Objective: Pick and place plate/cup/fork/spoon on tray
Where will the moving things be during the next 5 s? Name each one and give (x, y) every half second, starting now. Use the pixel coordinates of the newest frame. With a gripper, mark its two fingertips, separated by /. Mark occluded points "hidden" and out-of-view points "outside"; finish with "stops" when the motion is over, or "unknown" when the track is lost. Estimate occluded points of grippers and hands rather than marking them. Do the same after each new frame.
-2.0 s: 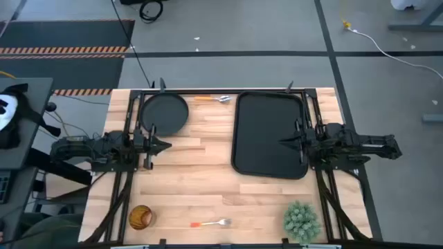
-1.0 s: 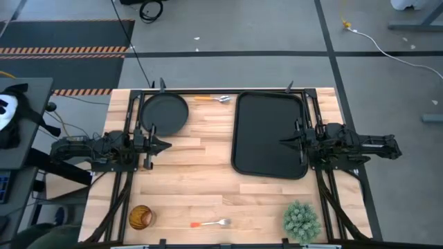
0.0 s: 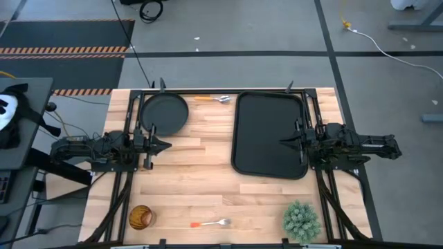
black rectangular tray: (270, 135) (270, 135) (270, 135) (270, 135) (270, 135) (270, 135) (270, 135) (270, 135) (270, 135) (268, 136) (257, 143)
robot's left gripper: (172, 145)/(172, 146) (172, 145)/(172, 146) (172, 145)/(172, 146) (171, 145)/(170, 146) (183, 147)/(183, 147) (206, 155)/(206, 156) (233, 172)/(231, 181) (253, 166)/(252, 176) (252, 168)/(252, 175) (250, 175)/(250, 177) (232, 180)/(231, 182)

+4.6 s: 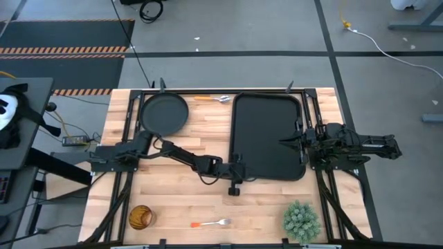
black rectangular tray: (267, 136) (254, 145) (242, 152) (231, 154) (230, 151) (230, 151) (230, 151) (230, 152) (228, 161) (211, 173) (211, 173)
robot's left gripper: (248, 178)/(248, 180) (225, 179)/(223, 180) (193, 166)/(192, 167) (185, 164)/(183, 165) (186, 162)/(181, 166) (239, 150)/(239, 157) (260, 139)/(262, 143) (269, 154)/(270, 156) (262, 179)/(262, 182) (229, 190)/(229, 194) (193, 163)/(193, 164)

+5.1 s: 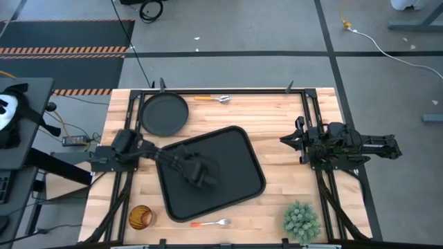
black rectangular tray: (211, 173) (219, 173) (227, 174) (230, 174) (229, 170) (228, 167) (228, 167) (226, 160) (227, 157) (230, 159) (230, 162)
robot's left gripper: (189, 158)/(190, 159) (198, 148)/(199, 148) (218, 147)/(219, 148) (195, 158)/(195, 159) (189, 149)/(189, 149) (198, 137)/(198, 137) (199, 155)/(199, 156) (193, 147)/(193, 147) (204, 149)/(204, 149) (200, 157)/(200, 158) (200, 166)/(200, 166)

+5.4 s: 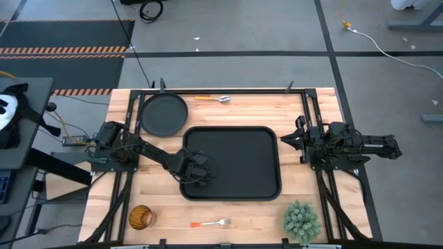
fork with orange handle: (211, 223) (211, 223) (211, 223) (211, 223) (211, 223) (211, 223) (211, 214) (210, 198) (209, 183) (205, 172) (201, 163)
robot's left gripper: (200, 163)/(200, 163) (204, 159)/(204, 159) (207, 189)/(207, 189) (205, 212)/(204, 216) (210, 216)/(210, 231) (213, 214)/(213, 227) (216, 221)/(216, 225) (215, 224)/(215, 225) (223, 191)/(223, 191) (209, 158)/(210, 158) (204, 155)/(204, 155)
robot's right gripper: (280, 139)/(280, 138) (280, 139)/(280, 138) (281, 138)/(281, 137) (288, 132)/(287, 131) (276, 152)/(276, 152) (263, 179)/(263, 179) (257, 187)/(257, 186) (257, 186)/(257, 186) (257, 188)/(257, 187) stops

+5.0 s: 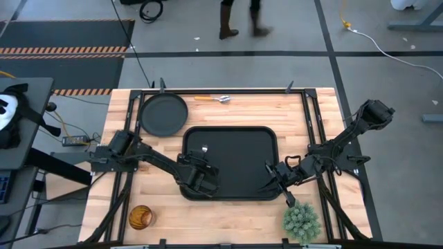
fork with orange handle: (201, 163) (192, 165) stops
robot's left gripper: (204, 155)/(204, 155) (194, 157)/(195, 157) (190, 159)/(193, 160) (190, 143)/(195, 144) (212, 109)/(218, 114) (208, 99)/(212, 106) (201, 94)/(206, 100) (200, 96)/(204, 102) (202, 94)/(207, 100) (204, 97)/(206, 100) (206, 98)/(206, 99)
robot's right gripper: (257, 191)/(257, 191) (257, 191)/(257, 190) (257, 191)/(257, 190) (256, 188)/(256, 188) (256, 189)/(256, 188) (252, 183)/(252, 182) (242, 170)/(242, 169) (238, 164)/(238, 164) stops

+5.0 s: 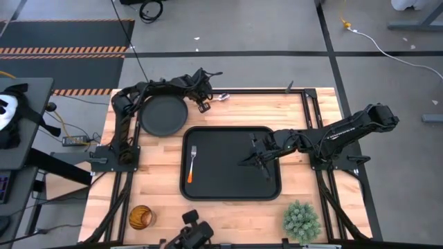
spoon with yellow handle: (212, 100) (212, 100) (212, 100) (212, 100) (212, 101) (213, 102) hidden (204, 111) stops
robot's left gripper: (206, 98)/(206, 99) (213, 102)/(213, 102) (209, 98)/(212, 103) (208, 98)/(210, 102) (207, 101)/(209, 105) (206, 104)/(206, 104) (209, 106)/(209, 106) (209, 114)/(209, 115) (199, 104)/(204, 107) (201, 104)/(208, 107) (204, 107)/(209, 109)
robot's right gripper: (238, 164)/(238, 164) (239, 165)/(239, 164) (238, 163)/(238, 163) (237, 160)/(237, 159) (237, 158)/(237, 158) (237, 158)/(237, 158) (239, 161)/(239, 161) (253, 178)/(253, 178) (257, 184)/(257, 184) stops

